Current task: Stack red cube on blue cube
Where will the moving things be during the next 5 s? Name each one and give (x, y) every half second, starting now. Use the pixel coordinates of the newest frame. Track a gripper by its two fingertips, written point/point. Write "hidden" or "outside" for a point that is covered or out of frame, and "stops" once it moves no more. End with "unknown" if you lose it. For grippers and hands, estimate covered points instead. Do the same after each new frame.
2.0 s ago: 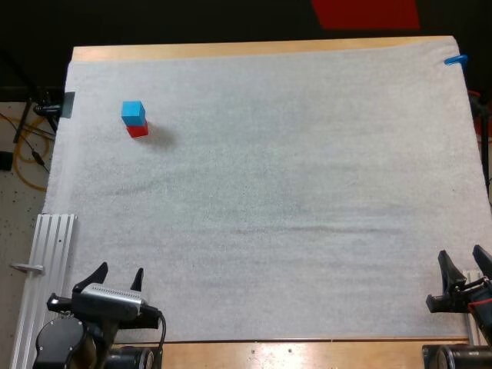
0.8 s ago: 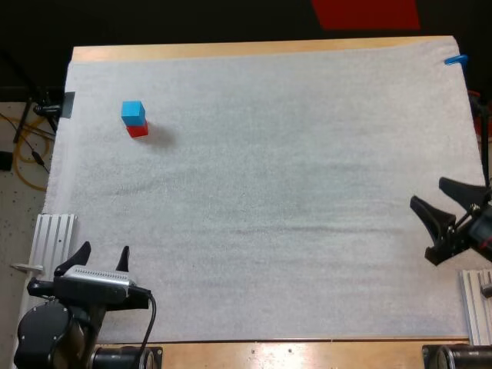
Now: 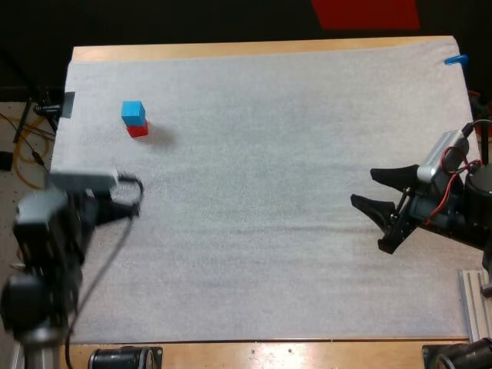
blue cube: (134, 113) (134, 113) (134, 113) (134, 113) (134, 113) (142, 114) (186, 117) (227, 130) (240, 139) stops
red cube: (137, 125) (137, 125) (137, 125) (137, 125) (137, 125) (144, 126) (182, 129) (204, 133) (212, 136) (219, 138) (221, 138)
robot's left gripper: (81, 183)/(105, 179) (73, 95)/(74, 94) (94, 87)/(94, 87) (107, 107)/(107, 107) (113, 111)/(113, 111) (129, 110)/(129, 110) (175, 114)/(175, 114) (204, 119)/(204, 119) (207, 132)/(207, 132) (220, 115)/(220, 115) (185, 141)/(185, 141)
robot's right gripper: (357, 202)/(374, 170) (358, 200)/(375, 169) (359, 198)/(377, 167) (361, 195)/(380, 165) (363, 193)/(383, 164) stops

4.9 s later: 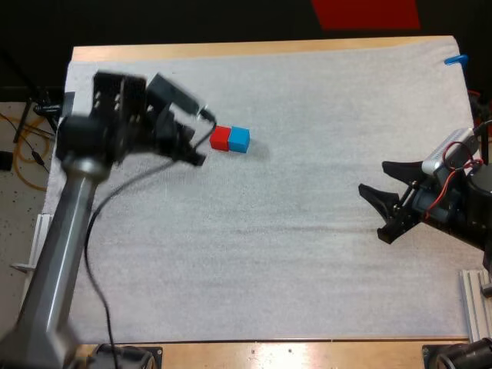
robot's left gripper: (192, 130)/(192, 130) (162, 191)/(162, 191) (145, 247)/(147, 248) (127, 241)/(163, 259) stops
robot's right gripper: (364, 192)/(384, 163) (364, 191)/(384, 161) (323, 171)/(339, 136) (261, 143)/(270, 101) (227, 115)/(234, 77) (203, 132)/(205, 96) (213, 144)/(214, 111) (214, 141)/(214, 120) (213, 140)/(214, 119) (204, 115)/(208, 93) (215, 124)/(220, 102)

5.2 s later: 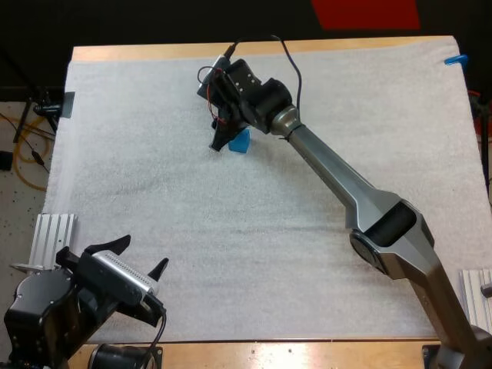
robot's left gripper: (127, 244)/(163, 261) (127, 241)/(163, 258) (127, 241)/(163, 258) (127, 241)/(163, 258) (127, 236)/(163, 254) (129, 216)/(166, 235) (129, 205)/(167, 224) (150, 160)/(185, 174) (105, 159)/(143, 164) (94, 228)/(136, 239) (112, 275)/(149, 284)
robot's right gripper: (219, 125)/(225, 104) (227, 122)/(234, 102) (228, 127)/(234, 106) (227, 130)/(236, 104) (220, 121)/(230, 94) (216, 97)/(229, 67) (265, 122)/(281, 93) (386, 124)/(416, 101) (457, 152)/outside (459, 210)/outside (454, 256)/outside

